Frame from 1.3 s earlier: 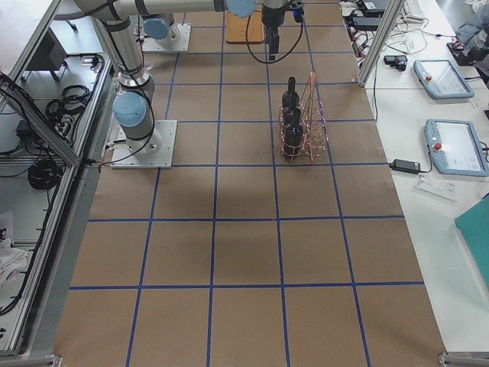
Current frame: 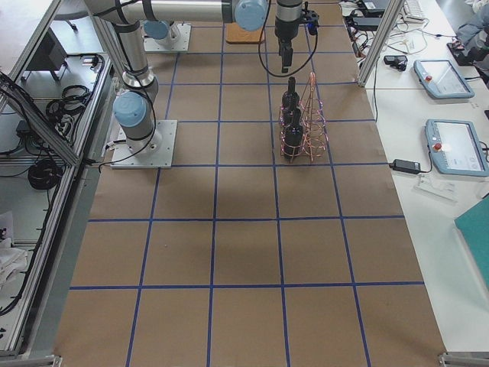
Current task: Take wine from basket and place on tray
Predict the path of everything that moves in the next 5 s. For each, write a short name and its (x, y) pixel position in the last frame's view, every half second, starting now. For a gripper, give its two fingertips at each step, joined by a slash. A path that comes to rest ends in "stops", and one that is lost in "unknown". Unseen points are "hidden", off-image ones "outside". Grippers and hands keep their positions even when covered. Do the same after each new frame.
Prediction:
dark wine bottle: (292, 120) (292, 120) (292, 120) (292, 120) (281, 104) (268, 87) (258, 71) (257, 62) (251, 53) (243, 44) (237, 42)
robot's right gripper: (286, 64)/(289, 81) (293, 84)/(295, 101) (294, 93)/(295, 107) (295, 98)/(295, 104) (293, 76)/(294, 82) (274, 57)/(275, 62) (259, 45)/(259, 50) (257, 36)/(256, 40) (255, 31)/(253, 35) (243, 21)/(241, 25) (231, 14)/(229, 18)

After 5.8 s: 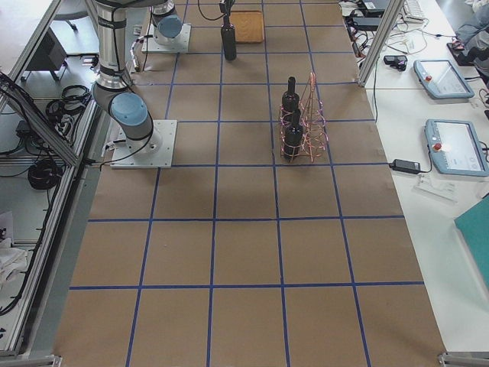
dark wine bottle: (228, 40) (229, 40) (229, 41) (229, 41) (229, 41) (229, 41) (229, 41) (229, 41) (229, 41) (231, 37) (238, 25)
robot's left gripper: outside outside outside outside outside/(239, 3) (236, 6)/(234, 16) (233, 12)/(231, 21) (230, 14)/(228, 22) (228, 15)/(226, 22) (228, 18)/(227, 21) (232, 11)/(232, 15)
robot's right gripper: (228, 16)/(225, 20) (229, 12)/(223, 20) (240, 7)/(235, 18) (260, 20)/(258, 32) (267, 41)/(268, 56) stops

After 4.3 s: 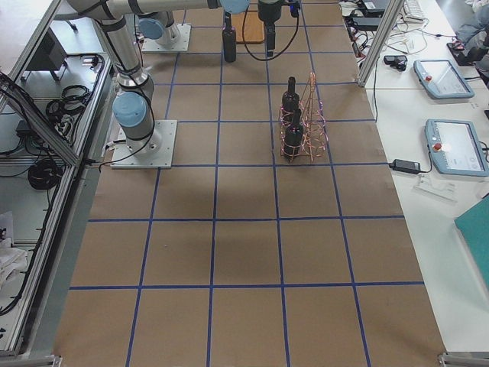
dark wine bottle: (229, 41) (235, 30) (241, 18) (246, 9) stops
robot's left gripper: (228, 17)/(227, 22) (230, 17)/(229, 20) outside outside outside outside outside outside outside outside outside

